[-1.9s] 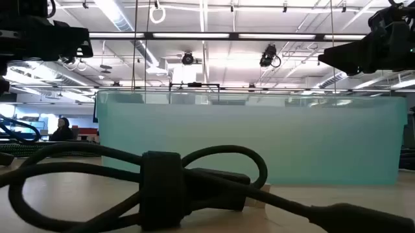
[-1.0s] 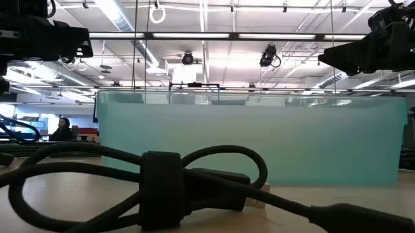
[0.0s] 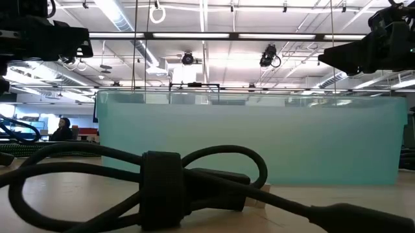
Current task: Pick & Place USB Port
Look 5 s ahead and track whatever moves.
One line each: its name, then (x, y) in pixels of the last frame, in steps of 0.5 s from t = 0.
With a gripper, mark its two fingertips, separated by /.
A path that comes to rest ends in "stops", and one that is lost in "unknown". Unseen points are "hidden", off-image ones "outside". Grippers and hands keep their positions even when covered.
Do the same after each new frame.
robot's left gripper: (87, 34)/(85, 34) (92, 12)/(90, 11) (112, 14)/(111, 14) (134, 16)/(135, 16) (121, 84)/(125, 86) (110, 125)/(116, 128) (109, 133)/(115, 137) (112, 137)/(119, 140) (117, 141)/(125, 144) (117, 142)/(125, 145) (114, 141)/(120, 144)

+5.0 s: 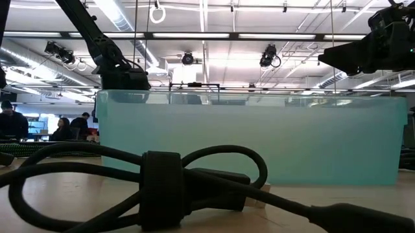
dark purple braided cable bundle: hidden hidden hidden hidden hidden hidden hidden hidden (200, 23) (217, 65) (223, 79)
robot's left gripper: (114, 141)/(120, 144) (111, 139)/(117, 142) (109, 144)/(115, 148) (109, 145)/(111, 147) (111, 149)/(111, 149) (120, 139)/(120, 139) (134, 112)/(134, 112) (157, 44)/(157, 44) (200, 9)/(200, 9) (215, 56)/(215, 56) (216, 83)/(216, 83)

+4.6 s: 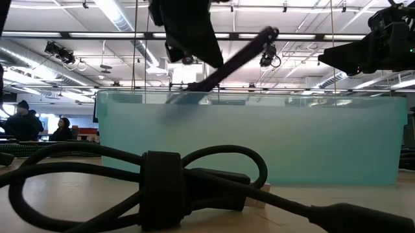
dark purple braided cable bundle: (220, 73) (223, 80) (226, 87) hidden hidden hidden hidden hidden hidden hidden hidden
robot's left gripper: (219, 66)/(219, 66) (216, 84)/(216, 84) (219, 87)/(219, 87) (218, 88)/(219, 83) (194, 87)/(196, 84) (129, 75)/(133, 77) (93, 106)/(100, 107) (97, 130)/(109, 128) (101, 139)/(114, 136) (101, 153)/(114, 152) (118, 139)/(119, 139)
robot's right gripper: (323, 53)/(318, 58) (323, 53)/(318, 58) (323, 53)/(318, 58) (325, 41)/(319, 48) (328, 27)/(320, 41) (334, 21)/(323, 36) stops

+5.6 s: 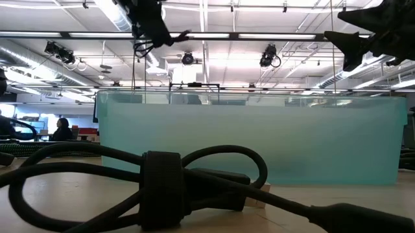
short black USB cable: (160, 43) (194, 59) (220, 91) (224, 95) hidden hidden hidden hidden hidden hidden hidden
green braided cable bundle: (47, 150) (47, 150) (47, 150) (47, 150) (47, 150) (47, 150) (47, 150) (47, 150) (47, 150) (64, 124) (121, 60)
robot's left gripper: (172, 44)/(172, 43) (206, 58)/(206, 58) (228, 92)/(228, 92) (229, 97)/(230, 97) (207, 100)/(209, 101) (130, 71)/(130, 69) (66, 94)/(63, 99) (38, 140)/(34, 146) (44, 158)/(41, 163) (55, 152)/(55, 152) (128, 50)/(128, 50)
robot's right gripper: (337, 16)/(324, 34) (338, 12)/(324, 32) (337, 14)/(324, 33) (337, 15)/(324, 34) (336, 18)/(323, 37) (335, 22)/(323, 40) (336, 22)/(323, 40) (336, 23)/(323, 41) (336, 24)/(323, 42) (335, 25)/(323, 43) (331, 33)/(320, 50)

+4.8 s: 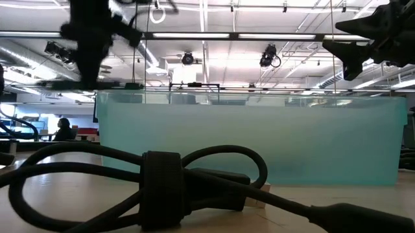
green braided cable bundle: (89, 85) (167, 23) (211, 32) (227, 64) (223, 75) hidden hidden hidden hidden hidden hidden
robot's left gripper: (90, 92)/(89, 92) (179, 12)/(179, 11) (210, 50)/(210, 49) (219, 82)/(219, 81) (217, 89)/(217, 87) (215, 91)/(215, 87) (127, 87)/(122, 88) (53, 62)/(51, 63) outside/(4, 96) outside outside/(0, 120)
robot's right gripper: (334, 28)/(322, 46) (330, 33)/(320, 50) (330, 32)/(320, 49) (331, 33)/(320, 50) (331, 34)/(320, 50) (331, 34)/(320, 50) (330, 36)/(320, 52) (333, 35)/(322, 52) (337, 33)/(323, 51) (349, 26)/(331, 46) (354, 24)/(333, 45)

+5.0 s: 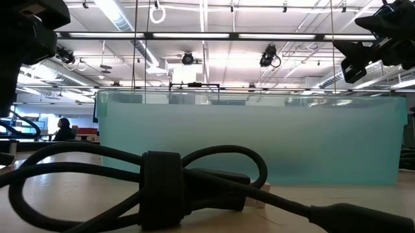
short black USB cable: (0, 159) (0, 159) (4, 150) (59, 85) hidden hidden hidden hidden hidden hidden hidden
robot's left gripper: outside/(0, 120) outside outside (56, 81)/(59, 80) (154, 69)/(155, 69) (218, 90)/(219, 89) (217, 119)/(218, 119) (213, 117)/(222, 112) (213, 53)/(220, 43) (191, 40)/(198, 34) (163, 47)/(168, 44)
robot's right gripper: (354, 24)/(333, 45) (354, 24)/(333, 45) (354, 25)/(333, 46) (353, 27)/(333, 48) (348, 22)/(330, 43) (349, 21)/(330, 43) (348, 22)/(330, 44) (332, 41)/(321, 60) (327, 19)/(321, 37) (285, 27)/(288, 35) (246, 76)/(252, 81)

